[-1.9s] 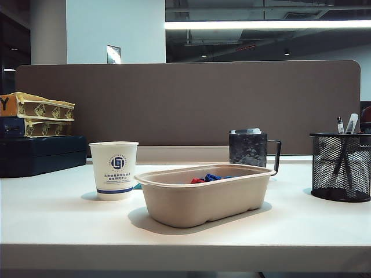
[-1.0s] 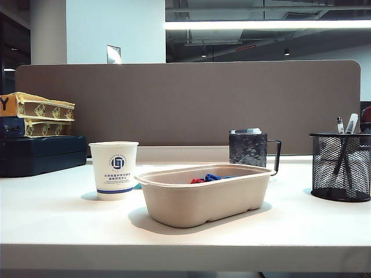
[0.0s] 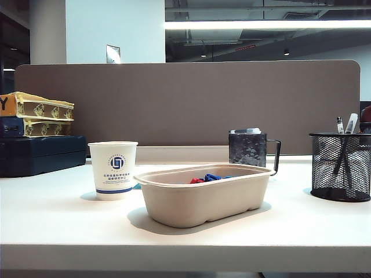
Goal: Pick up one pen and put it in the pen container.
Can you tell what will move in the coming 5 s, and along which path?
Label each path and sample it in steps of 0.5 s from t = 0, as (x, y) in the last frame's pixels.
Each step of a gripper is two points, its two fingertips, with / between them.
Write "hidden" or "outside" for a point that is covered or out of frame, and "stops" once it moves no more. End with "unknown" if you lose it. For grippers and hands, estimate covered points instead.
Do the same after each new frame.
robot's left gripper: outside outside outside outside (99, 27)/(105, 24) (110, 47)/(116, 43) (122, 61)/(131, 56) (126, 72)/(135, 67) (141, 86)/(149, 81) (137, 96)/(146, 92) (137, 95)/(145, 91)
robot's right gripper: outside outside outside (299, 3)/(307, 6) (281, 21)/(288, 24) (270, 40)/(278, 44) (249, 58)/(257, 61) (240, 81)/(254, 85) (233, 89)/(247, 93) (234, 104)/(249, 106) (230, 120)/(245, 123)

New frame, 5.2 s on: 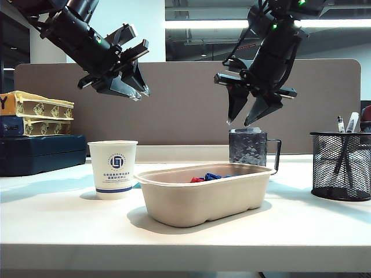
black pen with translucent cap: (245, 131) (245, 131) (245, 131) (247, 131) (248, 131) (249, 131) (252, 126) (253, 104) (246, 76) (241, 46) (228, 24)
robot's left gripper: (137, 95)/(145, 91) (137, 95)/(145, 91) (137, 95)/(145, 91) (137, 95)/(145, 91) (137, 95)/(145, 91) (137, 95)/(145, 91) (137, 96)/(145, 92) (141, 93)/(150, 88) (153, 77)/(160, 69) (162, 47)/(167, 36) (165, 16)/(167, 2)
robot's right gripper: (229, 124)/(244, 126) (233, 129)/(248, 131) (236, 129)/(251, 131) (238, 138)/(249, 139) (242, 138)/(246, 138) (242, 138)/(245, 138) (248, 135)/(251, 135) (245, 111)/(247, 112) (238, 85)/(240, 86) (231, 50)/(233, 51) (218, 32)/(219, 34)

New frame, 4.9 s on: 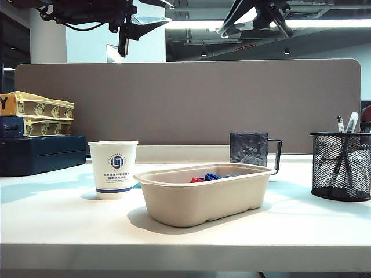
black pen with translucent cap: (231, 27) (217, 10) hidden hidden (199, 3) (197, 5) (205, 22) (229, 32) (262, 51) (298, 60) (312, 96)
robot's left gripper: (165, 16)/(167, 3) (179, 10)/outside (184, 5)/outside (184, 4)/outside outside outside (194, 6)/(194, 3) outside (259, 15)/(261, 13) (294, 22)/(296, 20) (309, 55)/(311, 54)
robot's right gripper: (220, 36)/(222, 38) (204, 15)/(206, 18) (187, 5)/(188, 9) (184, 4)/(186, 7) (182, 0)/(189, 16) outside/(192, 19) outside/(230, 6) outside outside outside outside

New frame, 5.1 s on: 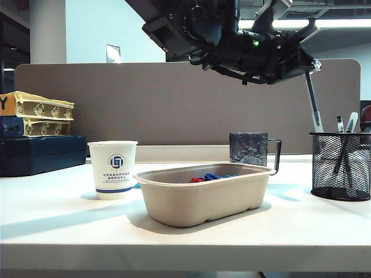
black pen with translucent cap: (313, 100) (322, 112) (324, 124) (323, 138) (318, 143) (319, 146) (333, 150) stops
black pen with translucent cap: (343, 151) (343, 151) (346, 151) (351, 152) stops
robot's left gripper: (312, 58)/(314, 57) (322, 69)/(324, 68) (326, 86)/(328, 85) (325, 98)/(327, 97) (321, 100)/(331, 95) (324, 82)/(334, 78) (307, 38)/(316, 32) (265, 35)/(270, 32) outside outside outside

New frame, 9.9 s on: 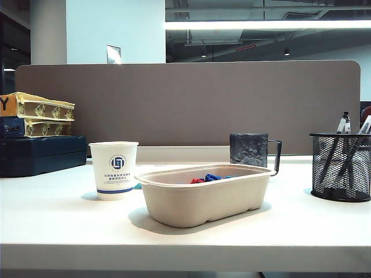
robot's left gripper: outside outside outside outside outside outside outside outside outside outside/(0, 82) outside

